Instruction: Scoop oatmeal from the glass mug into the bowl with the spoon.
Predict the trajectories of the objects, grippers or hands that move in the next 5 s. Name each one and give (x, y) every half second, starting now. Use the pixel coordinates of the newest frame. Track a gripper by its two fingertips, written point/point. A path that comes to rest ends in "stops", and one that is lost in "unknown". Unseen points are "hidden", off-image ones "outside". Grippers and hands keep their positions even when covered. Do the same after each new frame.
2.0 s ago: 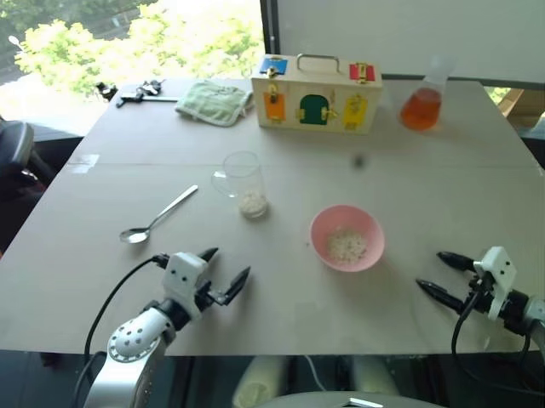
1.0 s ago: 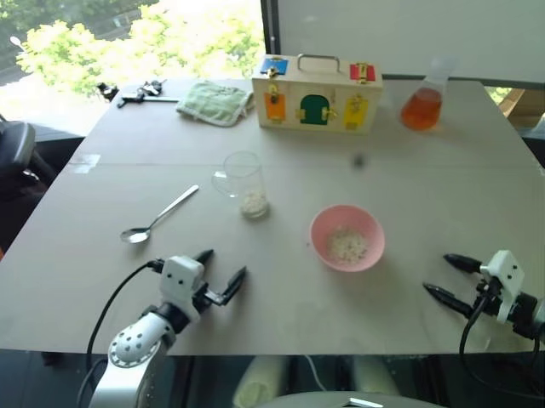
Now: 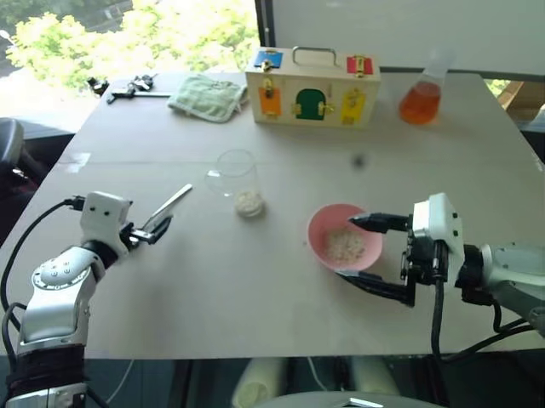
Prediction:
metal spoon: (152, 218) (147, 221) (148, 248) (198, 252) (271, 231) (303, 217) (310, 212) (318, 204) (326, 182) (329, 148) (334, 131)
glass mug with oatmeal: (239, 183) (231, 185) (224, 187) stops
pink bowl: (345, 238) (337, 235) (331, 235) (334, 235) (335, 235) (333, 235) (332, 233) (340, 232) (348, 231) stops
left gripper: (132, 202)/(171, 216) (154, 213)/(166, 220) (156, 239)/(162, 243) (206, 243)/(210, 246) (274, 225)/(278, 229) (304, 213)/(309, 216) (305, 203)/(313, 214) (276, 178)/(296, 207) (210, 155)/(244, 188) (142, 161)/(184, 179) (149, 164)/(190, 180)
right gripper: (335, 271)/(348, 219) (340, 275)/(355, 225) (340, 269)/(354, 218) (331, 247)/(348, 210) (312, 218)/(332, 200) (310, 199)/(324, 194) (315, 194)/(322, 192) (327, 185)/(334, 183) (343, 161)/(349, 158) (348, 128)/(354, 124) (353, 109)/(359, 106)

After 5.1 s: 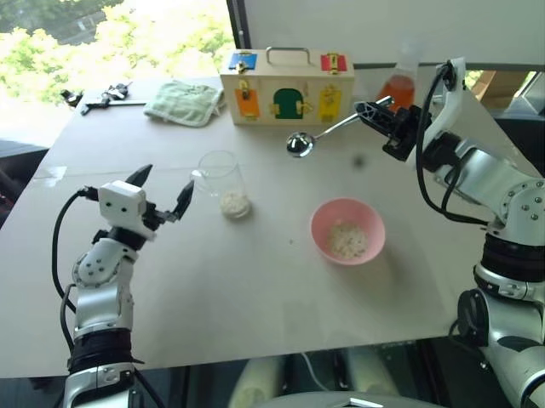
metal spoon: (336, 128) (336, 128) (338, 127) (315, 122) (300, 137) (294, 164) (298, 161) (312, 153) (324, 145) (336, 139) (350, 142)
glass mug with oatmeal: (223, 184) (226, 184) (219, 184) (240, 175) (266, 170) (282, 169) (283, 169) (282, 168) (279, 168) (277, 166) (282, 165)
left gripper: (152, 165)/(193, 180) (166, 164)/(204, 178) (185, 165)/(199, 176) (212, 152)/(217, 159) (243, 143)/(247, 149) (268, 137)/(271, 143) (270, 138)/(274, 142) (266, 137)/(269, 142) (260, 138)/(264, 142) stops
right gripper: (354, 106)/(360, 103) (355, 106)/(361, 103) (357, 106)/(363, 102) (334, 98)/(341, 94) (311, 116)/(317, 112) (295, 148)/(301, 144) (306, 144)/(312, 141) (326, 136)/(332, 133) (341, 129)/(346, 125) (360, 125)/(364, 121) (381, 132)/(384, 126)

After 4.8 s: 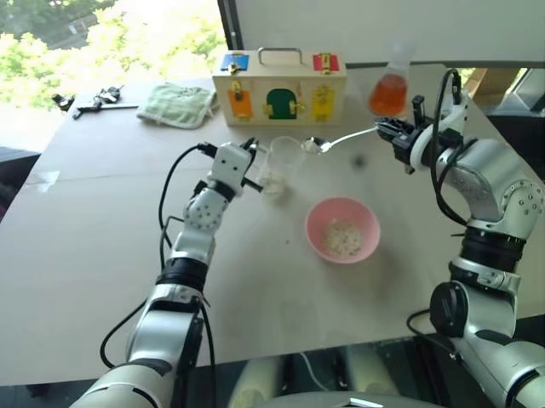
metal spoon: (346, 137) (357, 150) (376, 178) (394, 210) (391, 209) (382, 205) (387, 189) (372, 153) (354, 141) (351, 146) (338, 153)
glass mug with oatmeal: (277, 166) (289, 165) (295, 165) (298, 166) (301, 166) (301, 166) (301, 166) (302, 166) (303, 168) (307, 170) (306, 171)
pink bowl: (342, 230) (342, 230) (342, 230) (345, 230) (349, 231) stops
left gripper: (254, 138)/(258, 142) (266, 137)/(270, 141) (273, 136)/(277, 140) (276, 137)/(281, 140) (281, 136)/(285, 140) (281, 135)/(286, 140) (280, 136)/(284, 140) (282, 137)/(286, 141) (283, 138)/(287, 143) (286, 142)/(290, 146) (285, 146)/(290, 150)
right gripper: (375, 126)/(378, 121) (390, 141)/(392, 135) (406, 170)/(407, 164) (413, 195)/(418, 192) (400, 190)/(406, 186) (382, 189)/(389, 185) (403, 174)/(409, 170) (395, 136)/(401, 133) (370, 111)/(385, 122) (359, 106)/(381, 127) (353, 91)/(370, 103)

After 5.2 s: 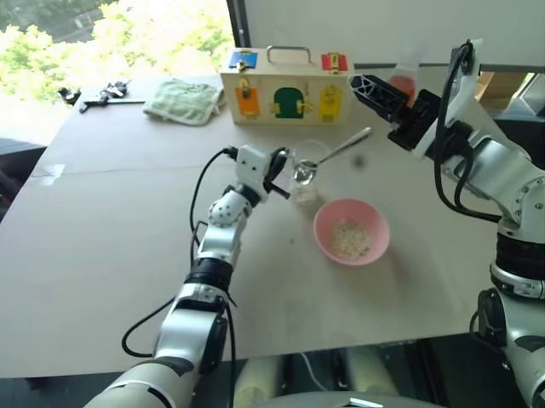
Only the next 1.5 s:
metal spoon: (329, 156) (281, 164) (276, 170) (278, 171)
glass mug with oatmeal: (305, 171) (273, 168) (272, 175) (274, 177)
left gripper: (284, 148)/(289, 152) (248, 151)/(254, 156) (227, 158)/(256, 173) (216, 204)/(252, 219)
right gripper: (349, 80)/(362, 87) (386, 130)/(395, 128) (396, 180)/(419, 176) (410, 224)/(436, 212)

